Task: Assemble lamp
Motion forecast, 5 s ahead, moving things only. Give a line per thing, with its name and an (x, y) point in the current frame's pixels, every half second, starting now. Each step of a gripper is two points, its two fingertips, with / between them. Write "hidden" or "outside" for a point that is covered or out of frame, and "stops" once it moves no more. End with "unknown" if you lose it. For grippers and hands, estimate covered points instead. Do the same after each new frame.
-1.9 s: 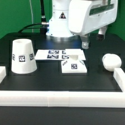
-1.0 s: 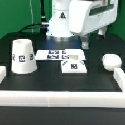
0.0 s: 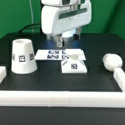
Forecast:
white lamp base: (74, 62) (74, 62) (74, 62) (74, 62) (74, 62) (74, 62) (74, 62) (74, 63) (78, 68) (87, 77) (102, 82)
gripper: (62, 46)/(75, 40) (59, 45)/(79, 42) (60, 44)/(82, 43) (63, 48)/(84, 47) (63, 52)/(84, 51) (62, 55)/(83, 53) (65, 54)/(81, 53) (65, 54)/(81, 53) (68, 60)/(84, 58) (77, 68)/(95, 67) (92, 76)/(113, 75)

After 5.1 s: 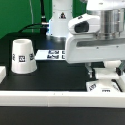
white lamp base: (105, 83) (109, 83) stops
gripper: (95, 77)/(116, 75) (100, 77)/(121, 75) (97, 73)/(123, 71) (100, 56)/(123, 54) (106, 55)/outside (105, 57)/outside (103, 57)/(124, 55) (104, 57)/outside (103, 57)/(123, 54) (104, 62)/(124, 59) (103, 65)/(123, 63)

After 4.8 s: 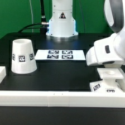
white lamp bulb: (112, 62) hidden hidden (111, 55) (110, 49) (107, 44) (103, 42) (99, 42) (96, 41) (106, 39) (113, 41)
gripper: (103, 64)/(123, 62) (102, 66)/(121, 64) (103, 66)/(119, 64) (101, 58)/(118, 53) (101, 51)/(118, 45) (96, 50)/(115, 45) (93, 48)/(114, 44) (89, 42)/(110, 40) (86, 42)/(107, 40) (95, 40)/(117, 38) (103, 41)/(124, 39)

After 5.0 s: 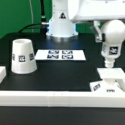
white lamp bulb: (113, 41) (113, 45) (114, 49) (115, 53) (114, 53) (113, 53) (114, 54) stops
gripper: (103, 41)/(124, 39) (107, 44)/outside (107, 50)/outside (108, 53)/outside (107, 53)/outside (106, 53)/(124, 52) (104, 53)/(124, 52) (103, 47)/outside (104, 39)/outside (105, 43)/outside (102, 46)/(124, 41)

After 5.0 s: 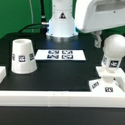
white lamp bulb: (114, 54) (114, 54) (114, 54) (114, 54) (114, 54) (112, 54) (111, 53) (111, 52) (111, 52) (112, 52) (111, 52)
gripper: (102, 46)/(124, 41) (103, 47)/outside (101, 50)/(123, 44) (102, 52)/(124, 46) (104, 51)/(122, 46) (102, 50)/(121, 45) (100, 47)/(123, 46) (101, 45)/(124, 47) (103, 44)/(124, 48) (109, 43)/(124, 49) (106, 43)/outside

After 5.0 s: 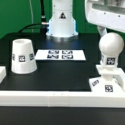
gripper: (106, 43)/outside (104, 45)/outside (98, 47)/outside (101, 48)/(123, 43) (105, 51)/(117, 43) (113, 53)/(111, 43) (119, 56)/(106, 45) (117, 55)/(107, 46) (111, 55)/(111, 47) (105, 54)/(117, 48) (102, 53)/(120, 49)

